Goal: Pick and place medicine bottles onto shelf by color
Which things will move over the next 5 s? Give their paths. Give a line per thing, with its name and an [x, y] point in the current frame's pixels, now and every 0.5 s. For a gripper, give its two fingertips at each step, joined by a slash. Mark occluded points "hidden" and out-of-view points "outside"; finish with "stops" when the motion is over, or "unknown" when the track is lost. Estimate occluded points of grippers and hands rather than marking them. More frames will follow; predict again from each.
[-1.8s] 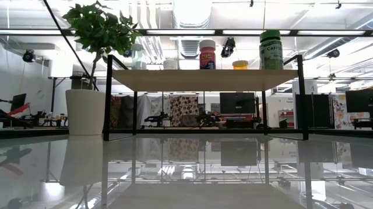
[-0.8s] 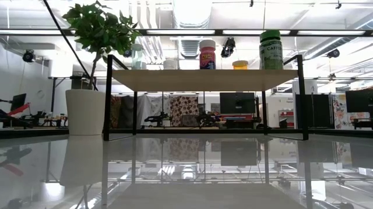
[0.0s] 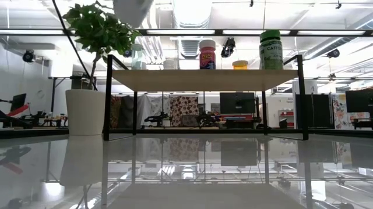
white melatonin bottle with blue label: [133, 6] hidden [156, 1] [159, 0] [160, 0] hidden hidden hidden hidden hidden [168, 52]
robot's right gripper: outside outside outside outside outside outside outside outside outside [166, 24]/[161, 29] [164, 38]/[159, 44]

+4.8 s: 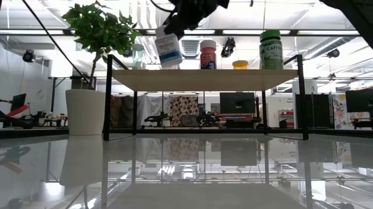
white melatonin bottle with blue label: [168, 46] [169, 53] stops
robot's left gripper: outside outside outside outside outside outside [168, 26]/[168, 26] [172, 38]/[172, 38] [170, 40]/[170, 40] [169, 39]/[169, 39] [168, 37]/[168, 37]
robot's right gripper: [164, 32]/[160, 37] [165, 38]/[160, 44] [169, 41]/[163, 48] [186, 2]/[180, 10] outside [186, 16]/[186, 16] [182, 18]/[182, 18] [176, 32]/[176, 32] [173, 32]/[173, 32] [174, 36]/[174, 36] [175, 38]/[175, 38]

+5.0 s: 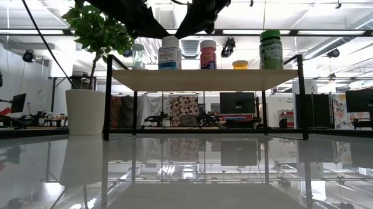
robot's left gripper: [168, 37]/[168, 37] [168, 37]/[168, 37] [167, 36]/[167, 36] [160, 26]/[160, 26] [166, 50]/[166, 50] [167, 58]/[167, 58] [165, 54]/[165, 54] [166, 58]/[166, 58] [162, 59]/[162, 59] [164, 26]/[164, 26] outside
robot's right gripper: [175, 38]/[175, 38] [176, 39]/[176, 39] [177, 37]/[177, 37] [196, 15]/[196, 15] [221, 4]/[221, 4] [228, 14]/[228, 14] [231, 15]/[231, 15] [231, 15]/[231, 15] [231, 16]/[231, 16] [229, 18]/[229, 18] [291, 9]/[291, 9]

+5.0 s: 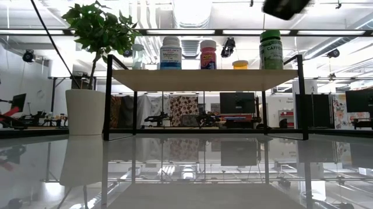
small white bottle: hidden hidden hidden hidden hidden hidden hidden hidden hidden [192, 52] [190, 65]
robot's right gripper: [291, 9]/[291, 9] outside outside/[346, 64] outside outside outside outside outside outside/[204, 5] [191, 41]/[193, 43] [187, 63]/[189, 65]

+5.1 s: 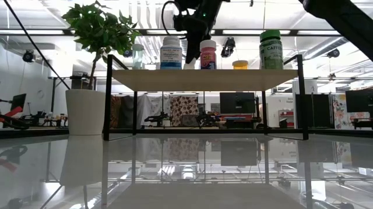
robot's left gripper: outside outside outside outside outside outside [158, 2]/[158, 2] [158, 36]/[158, 36] [161, 45]/[161, 45] [166, 41]/[166, 41] [175, 35]/[175, 35]
robot's right gripper: [187, 63]/[189, 65] [187, 63]/[189, 65] [188, 68]/[190, 70] [186, 67]/[189, 69] [188, 54]/[191, 57] [207, 3]/[207, 10] outside outside stops

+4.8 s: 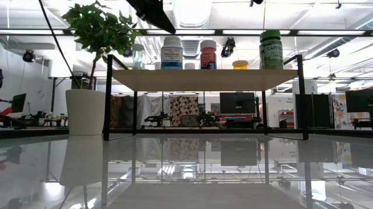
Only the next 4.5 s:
robot's left gripper: [173, 31]/[173, 31] [176, 33]/[176, 33] [176, 34]/[176, 34] [176, 32]/[176, 32] [177, 31]/[177, 31] [178, 41]/[178, 41] [178, 39]/[178, 39] [178, 15]/[178, 15] outside outside
robot's right gripper: outside outside outside outside outside outside/[244, 1] outside/[244, 1] outside/[241, 1] [205, 18]/[205, 19] [205, 39]/[205, 40]

